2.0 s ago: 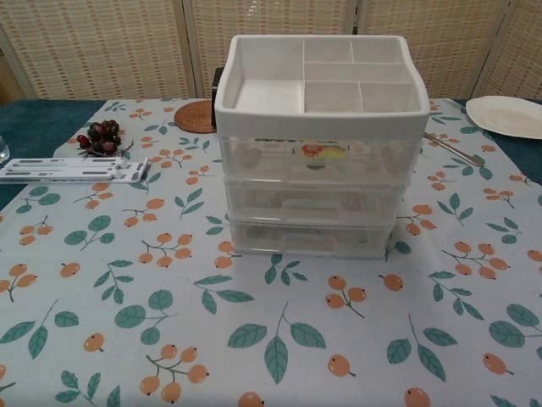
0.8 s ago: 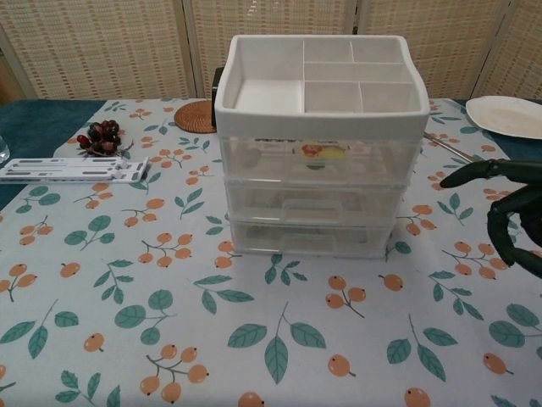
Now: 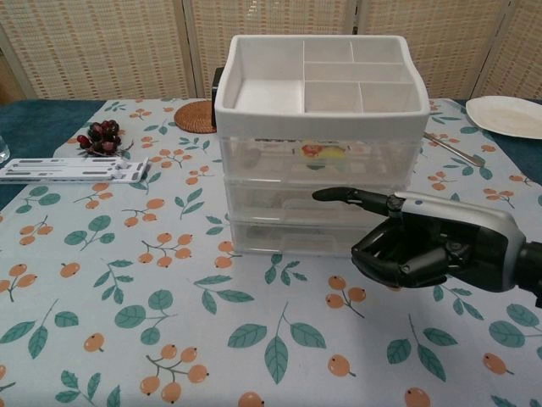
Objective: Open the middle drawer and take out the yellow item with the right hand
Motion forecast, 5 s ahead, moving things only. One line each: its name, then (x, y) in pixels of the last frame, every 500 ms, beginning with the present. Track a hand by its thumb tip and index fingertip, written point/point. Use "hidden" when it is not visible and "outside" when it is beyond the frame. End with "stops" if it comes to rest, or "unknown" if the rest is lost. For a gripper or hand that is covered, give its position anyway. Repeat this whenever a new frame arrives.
clear plastic drawer: (318, 136) (318, 136) (313, 135) (311, 142) (313, 150) (313, 152) (313, 152) (313, 152) (313, 152) (314, 162) (316, 190)
yellow packet: (323, 152) (323, 152) (315, 150) (313, 156) (315, 162) (316, 162) (316, 162) (316, 162) (316, 162) (315, 169) (320, 202)
silver bead chain: (286, 138) (286, 138) (279, 137) (277, 141) (278, 147) (278, 147) (278, 147) (278, 147) (278, 147) (278, 150) (276, 191)
right robot hand: (354, 252)/(313, 196) (323, 229)/(290, 176) (304, 223)/(274, 171) (305, 233)/(272, 183) (313, 243)/(274, 192) (330, 258)/(291, 198) (378, 272)/(325, 204) (442, 217)/(372, 142) (425, 214)/(362, 151) (419, 222)/(355, 178) (431, 242)/(365, 214)

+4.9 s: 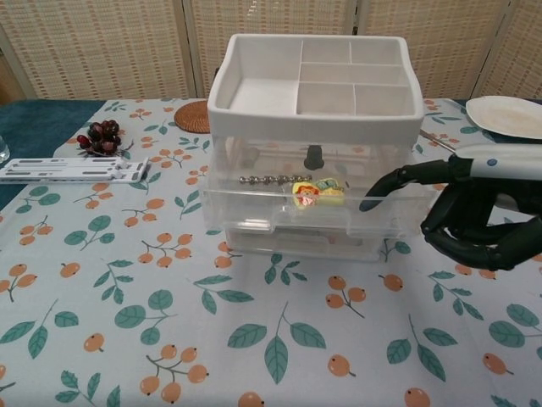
clear plastic drawer: (316, 184) (317, 207) stops
yellow packet: (318, 193) (327, 227) (324, 229) (322, 229) (322, 229) (322, 229) (322, 229) (322, 229) (320, 228) (317, 226) (316, 217)
silver bead chain: (275, 180) (277, 224) (275, 224) (274, 222) (274, 222) (274, 222) (274, 222) (274, 222) (274, 222) (277, 228) (293, 235)
right robot hand: (426, 236)/(362, 209) (446, 258)/(374, 228) (460, 225)/(372, 177) (413, 192)/(316, 136) (342, 188)/(250, 143) (329, 198)/(232, 165) (348, 214)/(248, 193) (361, 221)/(257, 204) (360, 232)/(255, 213) (351, 235)/(268, 221) (338, 231)/(291, 220)

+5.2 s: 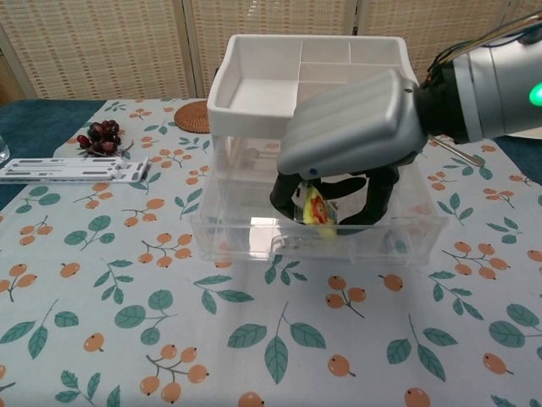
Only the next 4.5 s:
yellow packet: (318, 211) (315, 186) (322, 154) (443, 109) (510, 184) (484, 224) (438, 271) (432, 306) stops
right robot hand: (334, 230)/(300, 217) (329, 197)/(304, 187) (334, 159)/(315, 147) (441, 125)/(428, 115) (508, 194)/(498, 186) (490, 231)/(477, 222) (468, 251)/(442, 241) (492, 223)/(455, 211) (532, 178)/(506, 170) outside

